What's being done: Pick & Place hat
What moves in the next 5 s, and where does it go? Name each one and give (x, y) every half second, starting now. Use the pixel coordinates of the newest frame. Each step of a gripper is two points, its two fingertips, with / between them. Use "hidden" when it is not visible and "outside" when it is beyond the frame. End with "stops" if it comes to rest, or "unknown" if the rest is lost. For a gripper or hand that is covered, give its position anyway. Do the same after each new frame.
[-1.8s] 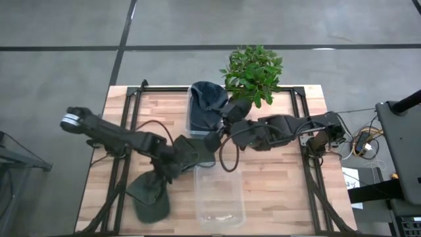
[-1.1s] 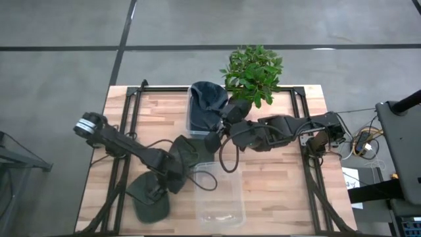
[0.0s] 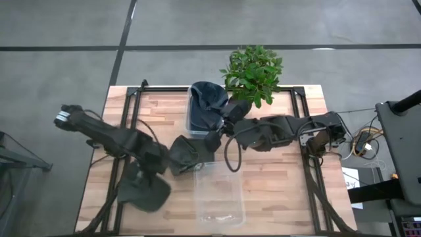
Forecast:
dark green cap: (143, 187) (157, 165) (161, 124) (167, 91) (181, 94) (179, 93) (178, 91) (176, 92) (184, 100) (204, 147) (211, 181)
robot's left gripper: (154, 176)/(154, 177) (154, 146)/(154, 146) (134, 82)/(134, 82) (158, 87)/(158, 87) (160, 84)/(160, 84) (150, 78)/(150, 78) (154, 80)/(154, 81) (157, 85)/(157, 86) (154, 82)/(156, 91) (144, 77)/(146, 87) (144, 77)/(147, 87)
robot's right gripper: (201, 117)/(210, 108) (202, 103)/(211, 93) (202, 101)/(211, 90) (196, 100)/(204, 90) (197, 103)/(206, 93) (203, 90)/(214, 81) (199, 88)/(207, 82) (198, 89)/(198, 89) (205, 94)/(205, 94) (219, 127)/(219, 127) (220, 161)/(220, 161)

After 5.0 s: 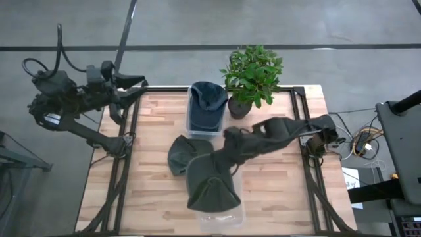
dark green cap: (212, 184) (217, 192) (219, 196) stops
dark green cap: (190, 155) (190, 155) (190, 155) (190, 155) (190, 155) (190, 155) (190, 155) (190, 154) (188, 153) (177, 153) (167, 155)
robot's left gripper: (144, 77)/(147, 87) (144, 77)/(146, 87) (144, 76)/(146, 86) (153, 102)/(156, 110) (165, 145)/(165, 153) (181, 164)/(180, 171) (189, 167)/(188, 175) (191, 167)/(190, 174) (189, 168)/(189, 169) (170, 162)/(170, 163) (159, 160)/(159, 160)
robot's right gripper: (220, 162)/(221, 162) (226, 171)/(226, 171) (219, 172)/(227, 170) (209, 158)/(219, 153) (208, 152)/(217, 146) (208, 148)/(217, 142) (208, 147)/(217, 141) (208, 146)/(217, 141) (207, 145)/(215, 140) (206, 145)/(215, 140) (203, 143)/(211, 138)

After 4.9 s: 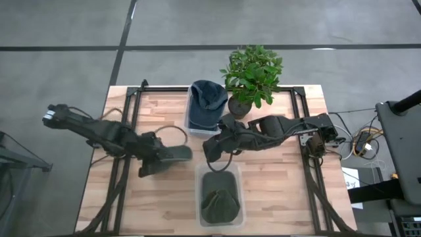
dark green cap: (166, 159) (170, 147) (174, 134) (181, 118) (187, 110) (183, 108) (183, 113) (193, 140) (212, 164) (223, 181) (218, 189)
robot's left gripper: (161, 163)/(161, 163) (161, 139)/(161, 139) (166, 141)/(167, 141) (171, 131)/(171, 131) (175, 126)/(175, 126) (175, 126)/(175, 126) (173, 124)/(175, 132) (162, 117)/(163, 128) stops
robot's right gripper: (204, 143)/(213, 138) (196, 141)/(204, 139) (192, 140)/(201, 143) (193, 121)/(200, 126) (192, 118)/(197, 122) (195, 118)/(195, 119) (195, 116)/(195, 116) (208, 135)/(208, 135) (229, 157)/(229, 157) (243, 165)/(243, 165) (234, 174)/(234, 174)

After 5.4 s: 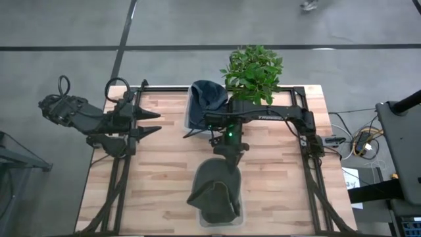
dark green cap: (216, 186) (218, 187) (217, 195) stops
robot's left gripper: (159, 116)/(160, 127) (159, 116)/(160, 127) (159, 115)/(160, 126) (159, 115)/(160, 126) (159, 115)/(160, 126) (159, 115)/(160, 126) (159, 116)/(160, 126) (158, 118)/(159, 125) (164, 125)/(164, 125) (165, 131)/(165, 131) (156, 131)/(156, 131)
robot's right gripper: (231, 174)/(232, 174) (230, 175)/(234, 173) (233, 177)/(233, 177) (233, 183)/(233, 183) (231, 183)/(234, 182) (233, 175)/(238, 174) (221, 168)/(223, 165) (213, 164)/(213, 163) (206, 142)/(206, 142) (212, 136)/(212, 136) (228, 138)/(228, 138)

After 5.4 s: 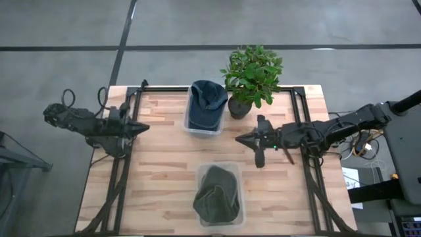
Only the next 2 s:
robot's left gripper: (156, 132)/(156, 132) (154, 133)/(154, 133) (155, 140)/(155, 140) (158, 155)/(158, 155) (162, 159)/(162, 159)
robot's right gripper: (234, 141)/(234, 141) (248, 139)/(248, 139) (257, 139)/(257, 138) (263, 141)/(263, 141) (263, 143)/(263, 143)

